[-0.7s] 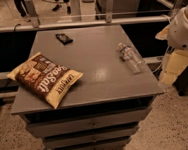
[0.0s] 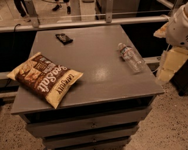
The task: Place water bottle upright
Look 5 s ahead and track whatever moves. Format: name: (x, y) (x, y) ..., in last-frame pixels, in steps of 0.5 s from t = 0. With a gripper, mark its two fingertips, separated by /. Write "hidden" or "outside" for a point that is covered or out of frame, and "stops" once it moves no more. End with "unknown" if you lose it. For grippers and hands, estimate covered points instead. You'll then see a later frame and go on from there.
clear plastic water bottle: (132, 58) (132, 58) (132, 58) (132, 58) (132, 58) (133, 58) (134, 55) (132, 49) (124, 40) (118, 34) (120, 36)
robot gripper: (159, 83)/(154, 35) (142, 70)/(146, 34) (124, 57)/(137, 34) (117, 54)/(135, 38) (114, 54)/(134, 41) (118, 56)/(133, 46) (121, 53)/(131, 46) (119, 47)/(128, 40) (113, 38)/(120, 30) (109, 31)/(115, 23) (112, 33)/(119, 24)

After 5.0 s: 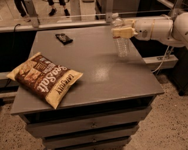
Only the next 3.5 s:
clear plastic water bottle: (120, 36) (124, 39) (127, 41) (129, 42) stops
robot gripper: (112, 33)/(119, 24) (118, 35)/(125, 27) (122, 36)/(129, 28) (125, 37)/(132, 29) (125, 38)/(132, 30) (125, 39)/(132, 30) (123, 41)/(131, 31) (132, 51)/(138, 28)

